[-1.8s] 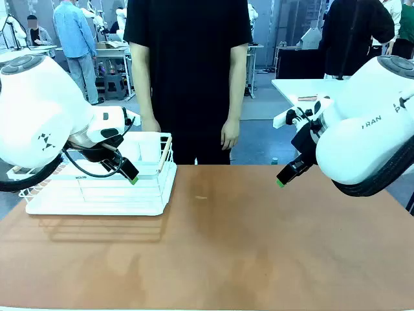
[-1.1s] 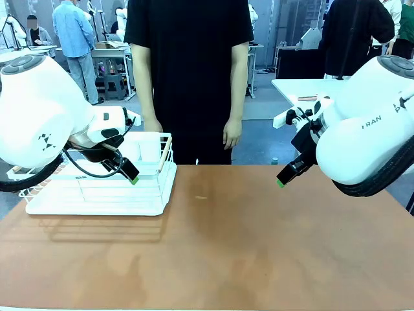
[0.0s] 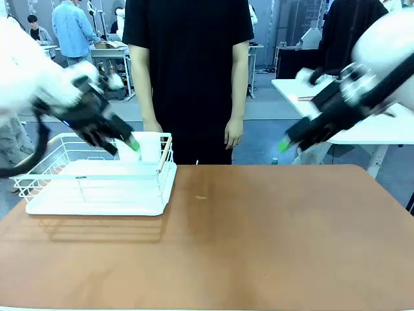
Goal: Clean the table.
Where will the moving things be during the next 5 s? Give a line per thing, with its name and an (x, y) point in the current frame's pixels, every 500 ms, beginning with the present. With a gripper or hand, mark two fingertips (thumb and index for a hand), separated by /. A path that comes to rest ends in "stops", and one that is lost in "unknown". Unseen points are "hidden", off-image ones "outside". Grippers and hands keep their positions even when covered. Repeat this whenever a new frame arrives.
pink lint roller: (316, 98) (316, 98) (316, 98) (316, 98) (316, 98) (316, 98) (317, 97) (299, 89) (220, 95) (231, 100) (260, 107)
hand on the left: (160, 140)/(156, 148) (162, 140)/(157, 148) (162, 141)/(158, 148) (160, 141)/(156, 149) (162, 144)/(158, 152) (211, 137)/(207, 145) (250, 132)/(246, 139) (254, 115)/(250, 121) (218, 96)/(219, 100) (207, 103)/(209, 115) (194, 124)/(195, 138)
hand on the right: (225, 143)/(226, 149) (226, 143)/(227, 149) (226, 143)/(227, 149) (224, 143)/(226, 149) (244, 130)/(246, 135) (279, 112)/(282, 115) (308, 95)/(312, 95) (303, 84)/(307, 86) (223, 84)/(226, 93) (234, 93)/(234, 102) (264, 103)/(261, 111)
robot's left gripper: (141, 153)/(120, 155) (60, 96)/(52, 122) outside outside stops
robot's right gripper: (300, 150)/(280, 150) (376, 127)/(370, 102) outside outside stops

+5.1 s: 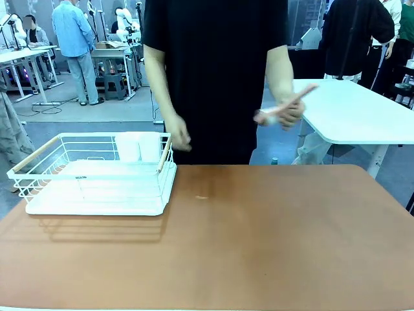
pink lint roller: (280, 109) (310, 120) (315, 122) (311, 121) (311, 120) (313, 120) (314, 122) stops
hand on the left: (190, 139)/(190, 149) (167, 141)/(164, 150) (160, 141)/(155, 150) (154, 141)/(150, 150) stops
hand on the right: (284, 106)/(281, 114) (312, 115)/(309, 125) (317, 117)/(311, 128) (313, 114)/(307, 127) (313, 113)/(308, 126) (315, 113)/(309, 126) (317, 115)/(310, 128) (319, 117)/(313, 130) (320, 120)/(314, 132) (321, 120)/(315, 133) (320, 117)/(314, 131)
robot's right gripper: outside outside outside outside outside/(399, 96) (373, 134)/(355, 98) (352, 133)/(337, 97) (345, 134)/(333, 98) (341, 135)/(332, 99) (334, 128)/(329, 109) (331, 119)/(331, 118)

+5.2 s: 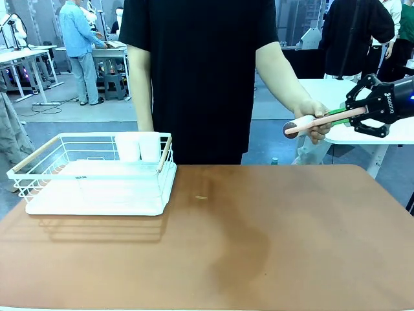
white wire dish rack: (97, 175) (97, 175) (97, 175) (97, 175) (97, 175) (97, 175) (109, 160) (160, 129) (198, 120) (199, 115) (194, 109)
pink lint roller: (316, 122) (316, 122) (316, 122) (316, 122) (316, 122) (316, 122) (316, 122) (316, 122) (316, 122) (316, 122) (304, 116)
hand on the left: (153, 141)/(149, 150) (153, 143)/(149, 152) (153, 146)/(148, 155) (148, 148)/(143, 157) (137, 148)/(131, 157) (65, 150)/(70, 165) (80, 129)/(72, 149) (121, 109)/(110, 125) (148, 104)/(139, 121) (149, 100)/(142, 118) (147, 97)/(141, 114)
hand on the right: (320, 115)/(314, 130) (307, 119)/(300, 138) (262, 143)/(261, 154) (232, 158)/(233, 163) (223, 159)/(223, 164) (179, 157)/(183, 176) (186, 141)/(189, 166) (226, 123)/(233, 146) (252, 118)/(261, 134) (245, 111)/(253, 124) (237, 104)/(245, 117)

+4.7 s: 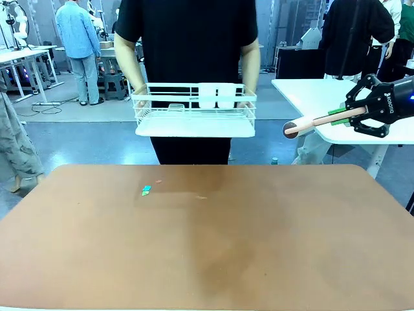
white wire dish rack: (195, 111) (193, 108) (194, 105) (202, 103) stops
pink lint roller: (316, 122) (296, 111) (270, 111) (229, 149) (225, 152) (222, 155) (196, 162) (181, 169) (177, 174) (174, 179) (145, 181)
hand on the left: (145, 97)/(140, 115) (148, 96)/(142, 114) (152, 95)/(146, 112) (161, 92)/(155, 109) stops
hand on the right: (239, 106)/(246, 119) (236, 103)/(244, 116) (237, 100)/(243, 114) (247, 96)/(251, 111) (248, 96)/(253, 111) (249, 96)/(254, 111) (249, 96)/(254, 112) stops
robot's right gripper: (332, 122)/(330, 115) (333, 112)/(330, 105) (278, 104)/(273, 98) (242, 141)/(237, 137) (243, 141)/(238, 137) (240, 144)/(235, 140) (207, 155)/(203, 151) (191, 162)/(187, 158) (192, 169)/(188, 166) (186, 172)/(182, 169) (159, 175)/(155, 171)

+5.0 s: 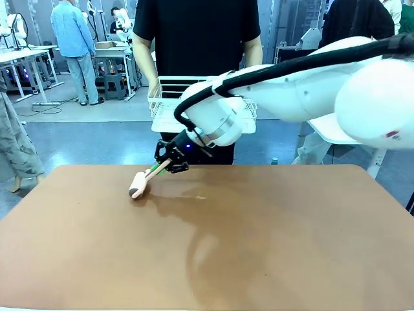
white wire dish rack: (203, 105) (202, 105) (206, 106) (209, 106) (209, 107) (209, 107) (209, 107) (210, 111) (207, 125) (203, 151) (199, 177)
pink lint roller: (145, 181) (129, 181) (146, 163) (173, 149) (260, 156) (351, 169) (361, 178) stops
blue paper scrap: hidden (123, 179) (140, 163) (168, 151) (254, 159) (343, 172) (352, 181) stops
green paper scrap: hidden (120, 183) (138, 167) (167, 155) (255, 165) (346, 180) (356, 189) stops
hand on the left: (161, 94)/(155, 111) (160, 94)/(155, 111) (163, 94)/(157, 111) (165, 95)/(160, 112) (165, 95)/(160, 112) (164, 95)/(159, 112) (165, 96)/(160, 113) (165, 99)/(159, 116) (158, 111)/(152, 127) (147, 133)/(139, 146) (135, 155)/(127, 166)
hand on the right: (246, 98)/(252, 113) (245, 98)/(251, 113) (248, 99)/(253, 114) (250, 99)/(256, 114) (250, 100)/(256, 115) (250, 100)/(256, 115) (250, 101)/(256, 115) (251, 105)/(257, 119) (252, 116)/(261, 129) (258, 134)/(270, 144) (263, 152)/(278, 158)
robot's right gripper: (159, 175)/(155, 171) (141, 175)/(137, 171) (145, 163)/(140, 160) (174, 139)/(167, 136) (279, 130)/(271, 130) (369, 156)/(359, 155) (374, 162)/(364, 161) stops

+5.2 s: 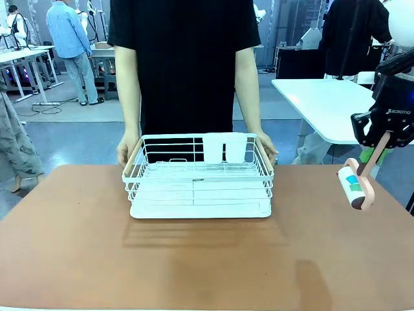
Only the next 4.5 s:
pink lint roller: (360, 177) (360, 177) (360, 177) (358, 174) (352, 168) (339, 159) (332, 173) (329, 179) (326, 185) (325, 188)
hand on the left: (130, 158)/(123, 167) (156, 146)/(153, 154) (161, 145)/(158, 153) (161, 148)/(157, 156) (160, 150)/(156, 158) (158, 152)/(155, 161) (155, 153)/(151, 161) (156, 153)/(152, 161) stops
hand on the right: (265, 154)/(278, 154) (249, 146)/(250, 155) (250, 146)/(252, 155) (240, 145)/(241, 153) (234, 145)/(235, 153) stops
robot's right gripper: (374, 161)/(365, 160) (374, 161)/(365, 160) (374, 161)/(365, 160) (374, 161)/(365, 160) (364, 155)/(355, 152) (351, 144)/(345, 139) (343, 162)/(339, 156) (336, 170)/(334, 165) (334, 176)/(332, 170) (334, 182)/(331, 177)

